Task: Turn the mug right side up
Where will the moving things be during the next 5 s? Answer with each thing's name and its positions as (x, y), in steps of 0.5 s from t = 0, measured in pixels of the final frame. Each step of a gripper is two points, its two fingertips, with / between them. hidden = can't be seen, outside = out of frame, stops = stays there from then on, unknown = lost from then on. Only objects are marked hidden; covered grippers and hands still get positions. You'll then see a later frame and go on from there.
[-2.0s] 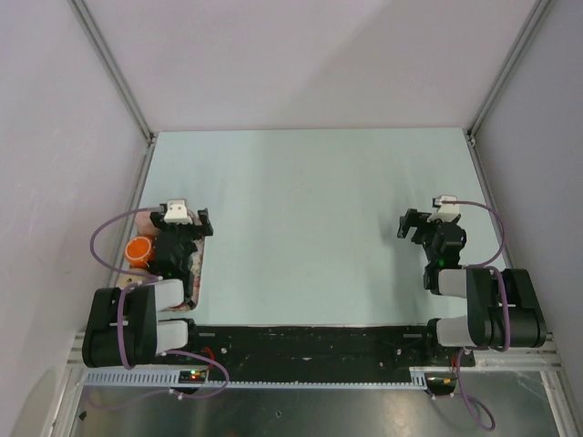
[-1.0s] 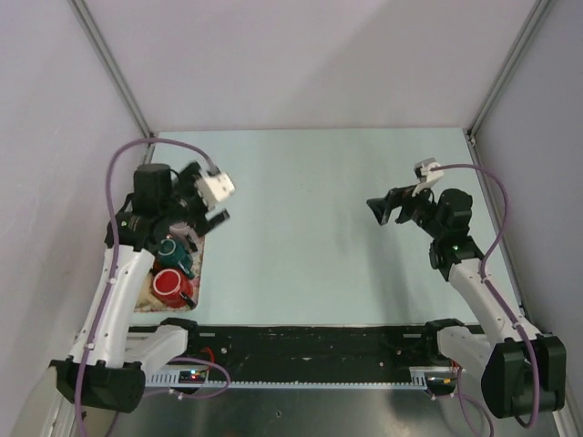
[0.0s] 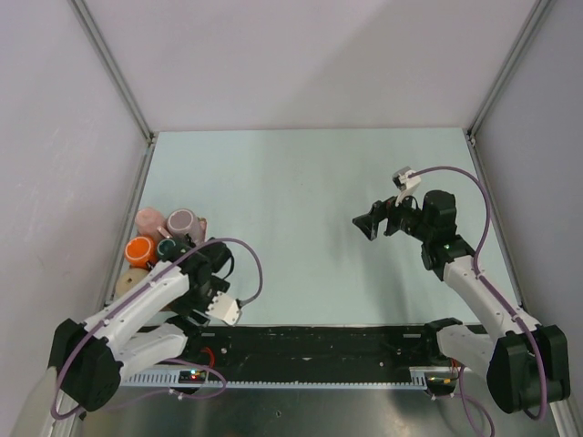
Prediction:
red mug: hidden (173, 288) (173, 288) (173, 288) (206, 265) (248, 222) (261, 219) (296, 203) (366, 209) (424, 225) (463, 234)
robot's left gripper: (195, 288)/(181, 311) (196, 279)/(188, 296) (197, 281)/(192, 292) (194, 290)/(193, 293) (226, 259)/(226, 262) (261, 203)/(262, 205) (273, 198)/(274, 201) (256, 170)/(277, 194) (212, 214)/(223, 243) (194, 226)/(195, 253) (194, 244)/(193, 262)
robot's right gripper: (354, 219)/(376, 206) (353, 219)/(375, 206) (353, 220)/(374, 207) (352, 221)/(373, 207) (347, 213)/(365, 200) (291, 230)/(297, 218) (266, 222)/(267, 213) (286, 210)/(286, 210) (424, 218)/(426, 219) (446, 233)/(448, 234) (440, 223)/(462, 230)

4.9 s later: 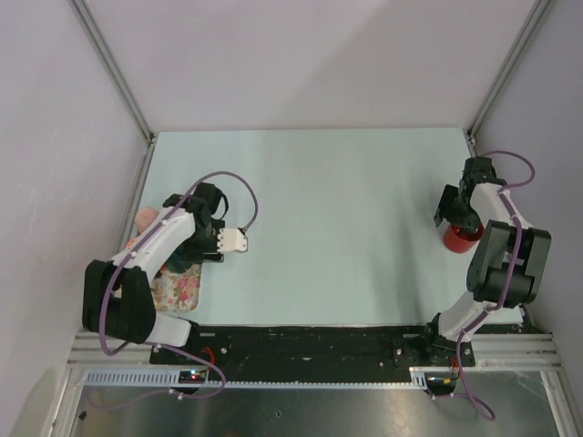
dark teal mug: (177, 254) (177, 254) (191, 241) (227, 208) (246, 199) (296, 200) (380, 194) (384, 193) stops
mauve mug with black handle: hidden hidden hidden (186, 228) (186, 228) (186, 228) (186, 228) hidden hidden hidden (200, 200)
robot's left gripper: (193, 241)/(192, 262) (192, 257)/(192, 258) (204, 240)/(204, 241) (236, 193)/(237, 193) (254, 180)/(254, 181) (225, 159)/(251, 181) (210, 200)/(224, 229) (205, 231)/(201, 255) (203, 228)/(194, 247) (198, 241)/(197, 242) (221, 200)/(221, 202)
robot's right gripper: (439, 225)/(460, 232) (443, 208)/(467, 217) (395, 194)/(426, 197) (280, 204)/(295, 193) (253, 205)/(255, 202) (288, 204)/(290, 204) (370, 199)/(373, 199) (371, 200)/(381, 198) (366, 190)/(388, 187) (366, 177)/(390, 173) (346, 179)/(373, 174)

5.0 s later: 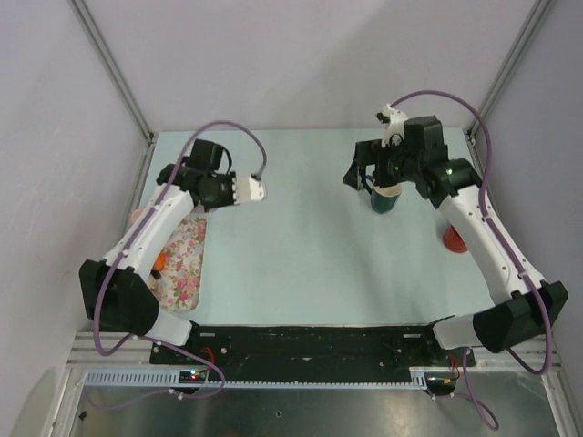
mauve mug with black handle: (200, 200) (229, 196) (255, 193) (299, 207) (347, 223) (358, 245) (351, 251) stops
robot's left gripper: (221, 199)/(222, 201) (259, 175)/(260, 177) (268, 170)/(269, 171) (255, 157)/(274, 180) (213, 177)/(229, 208) (197, 205)/(206, 236) (182, 232)/(184, 260) (168, 243)/(162, 265) (169, 229)/(164, 253) (164, 223)/(160, 245) (167, 223)/(162, 241)
robot's right gripper: (345, 180)/(372, 174) (278, 195)/(292, 184) (262, 204)/(267, 200) (274, 210)/(275, 209) (338, 230)/(339, 229) (347, 257)/(348, 257) (335, 263)/(347, 258) (323, 250)/(344, 241) (320, 245)/(341, 236) (315, 242)/(336, 233) (314, 245)/(335, 236)

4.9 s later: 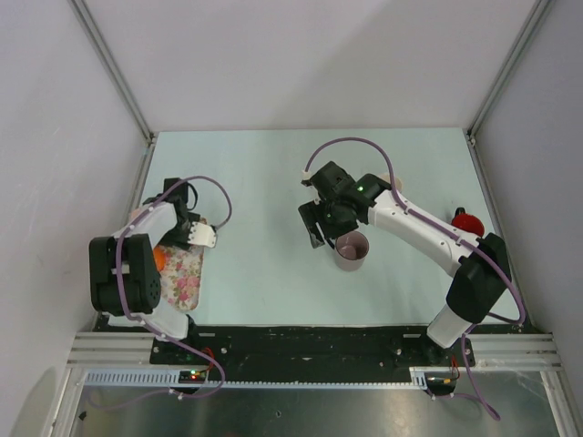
light pink mug: (152, 226) (152, 226) (152, 226) (183, 219) (216, 199) (239, 195) (262, 200) (364, 185) (399, 211) (405, 251) (406, 256)
robot's left gripper: (166, 224)/(161, 242) (168, 211)/(165, 228) (167, 219)/(167, 219) (191, 197)/(191, 197) (215, 177)/(215, 177) (242, 172)/(243, 173) (242, 167)/(255, 175) (225, 151)/(251, 167) (218, 150)/(242, 158) (222, 162)/(245, 170) (220, 167)/(243, 178)
robot's right gripper: (314, 245)/(335, 235) (312, 246)/(332, 236) (307, 243)/(328, 233) (310, 234)/(331, 223) (297, 225)/(319, 214) (243, 213)/(263, 202) (251, 207)/(253, 206) (354, 184)/(356, 184) (410, 230)/(412, 230) (395, 257)/(397, 258) (386, 255)/(396, 256)

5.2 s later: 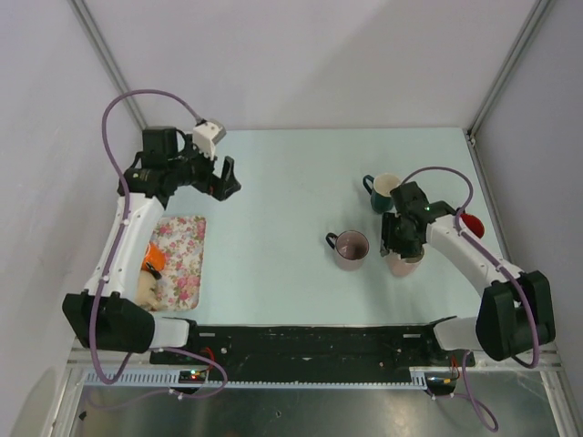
orange mug: (145, 254) (145, 254) hidden hidden hidden (147, 248) (144, 243) hidden hidden (170, 229) (200, 224)
robot's left gripper: (216, 170)/(240, 186) (185, 203)/(197, 232) (164, 236)/(160, 264) (156, 240)/(149, 268) (160, 244)/(153, 270) (167, 222)/(167, 247) (166, 231)/(161, 259) (167, 238)/(161, 260) (167, 245)/(166, 246) (175, 218)/(175, 218) (192, 205)/(192, 205)
robot's right gripper: (383, 253)/(401, 255) (375, 230)/(403, 230) (369, 231)/(398, 229) (364, 235)/(394, 231) (364, 235)/(393, 231) (361, 237)/(390, 233) (359, 239)/(388, 234) (354, 240)/(382, 234) (352, 240)/(380, 234) (350, 233)/(378, 226) (298, 228)/(321, 217)

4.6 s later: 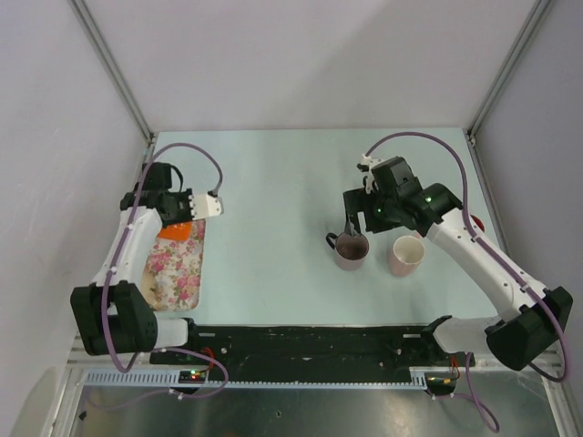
orange mug: (173, 227) (206, 223) (235, 223) (258, 229) (278, 251) (285, 272) stops
round beige mug: (138, 288) (138, 288) (138, 288) (138, 288) (138, 288) (138, 288) hidden (138, 288) (151, 274) (185, 236) (218, 209)
robot's left gripper: (177, 213)/(177, 213) (198, 205)/(198, 205) (224, 203)/(224, 203) (217, 188)/(230, 201) (158, 192)/(187, 207) (155, 242)/(175, 265) (154, 285)/(151, 316) (159, 289)/(153, 309) (164, 282)/(163, 285) (178, 211)/(180, 213) (221, 183)/(223, 185)
robot's right gripper: (347, 231)/(374, 224) (280, 231)/(301, 220) (220, 238)/(239, 224) (237, 234)/(238, 234) (272, 271)/(274, 270) (281, 289)/(286, 280) (267, 281)/(281, 258) (270, 280)/(284, 257) (269, 281)/(283, 258) (259, 253)/(277, 234) (235, 219)/(250, 203)

